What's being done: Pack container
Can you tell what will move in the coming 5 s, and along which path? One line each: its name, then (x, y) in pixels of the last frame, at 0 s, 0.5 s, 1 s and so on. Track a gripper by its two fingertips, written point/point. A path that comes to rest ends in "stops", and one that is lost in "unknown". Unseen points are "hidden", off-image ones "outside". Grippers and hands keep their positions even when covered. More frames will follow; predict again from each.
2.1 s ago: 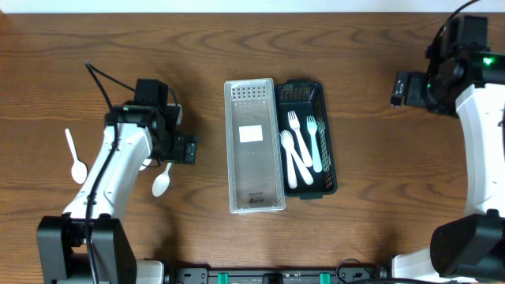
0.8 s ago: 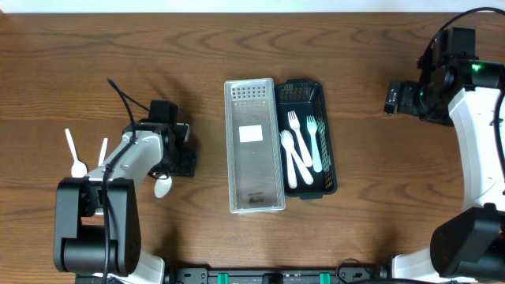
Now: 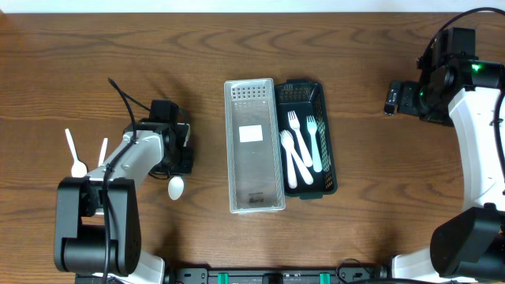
white plastic spoon: (177, 168) (194, 168) (221, 164) (247, 161) (257, 160) stops
white plastic spoon: hidden hidden hidden (153, 143) (153, 143) (153, 143) (153, 143) (153, 143) (154, 143) (165, 137) (200, 130)
robot's left gripper: (178, 169)/(179, 169) (185, 143)/(186, 144) (249, 139)/(250, 139) (243, 148)/(260, 151) (155, 112)/(199, 115) (124, 127)/(162, 129) (135, 139)/(169, 143) (145, 142)/(164, 144) (152, 144)/(156, 144) (155, 145)/(155, 145) (205, 123)/(206, 123)

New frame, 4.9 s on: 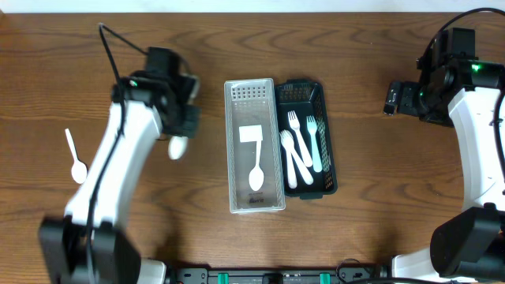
white plastic spoon: (182, 127) (250, 137) (246, 158) stops
white plastic spoon: hidden (98, 170) (98, 170) (98, 170) (98, 170) (99, 169) (99, 168) (106, 168) (110, 170) stops
robot's left gripper: (183, 125)/(184, 125) (252, 132)/(253, 132) (247, 145)/(261, 148) (170, 106)/(215, 110) (71, 145)/(112, 129) (87, 159)/(123, 145) (95, 168)/(128, 153) (104, 165)/(122, 157) (109, 163)/(118, 159) stops

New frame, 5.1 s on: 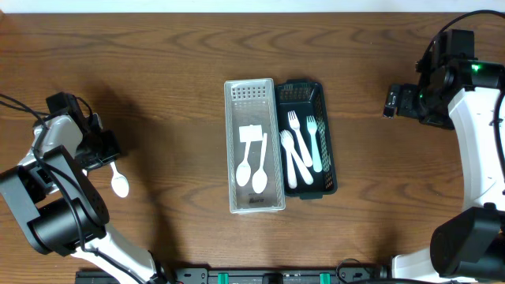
white plastic spoon: (113, 167) (113, 167) (145, 141) (218, 128) (251, 131) (253, 129) stops
robot's left gripper: (111, 160)/(114, 159) (111, 160)/(113, 159) (131, 138)/(132, 138) (229, 135)/(230, 135) (250, 137)/(250, 137) (242, 134)/(253, 137) (125, 109)/(126, 109) (57, 132)/(58, 131) (58, 159)/(84, 143) (66, 166)/(90, 151) (67, 169)/(91, 153)

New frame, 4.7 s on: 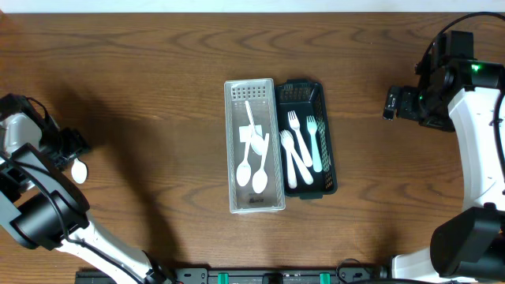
white plastic spoon: (76, 156) (76, 156) (77, 156) (81, 145) (96, 138) (160, 149) (225, 160) (250, 164) stops
robot's left gripper: (63, 167)/(87, 152) (69, 167)/(89, 154) (77, 162)/(82, 159) (79, 160)/(80, 160) (102, 116)/(102, 116) (226, 126)/(227, 126) (254, 151)/(259, 152) (217, 124)/(251, 133) (118, 83)/(163, 76) (82, 105)/(131, 92) (100, 167)/(149, 156)
robot's right gripper: (387, 112)/(429, 121) (387, 112)/(429, 122) (387, 112)/(429, 122) (387, 112)/(429, 122) (387, 112)/(429, 121) (386, 111)/(428, 121) (385, 112)/(427, 121) (386, 109)/(427, 118) (393, 52)/(435, 60) (404, 65)/(452, 72) (374, 168)/(423, 167)

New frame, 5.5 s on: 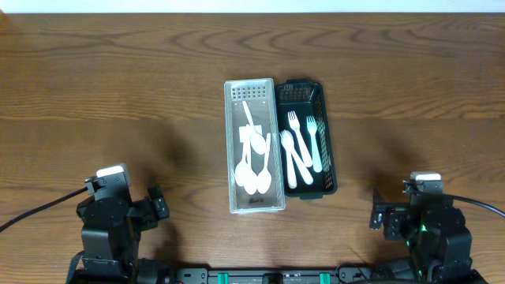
robot's left gripper: (105, 190)/(152, 180) (105, 191)/(153, 181) (105, 191)/(153, 181) (106, 191)/(153, 181) (106, 191)/(153, 181) (106, 191)/(153, 181) (105, 192)/(152, 182) (113, 178)/(160, 173) (141, 159)/(184, 164) stops
robot's right gripper: (374, 190)/(421, 190) (374, 197)/(421, 197) (394, 170)/(446, 174) (378, 153)/(425, 154) (370, 157)/(416, 156) stops

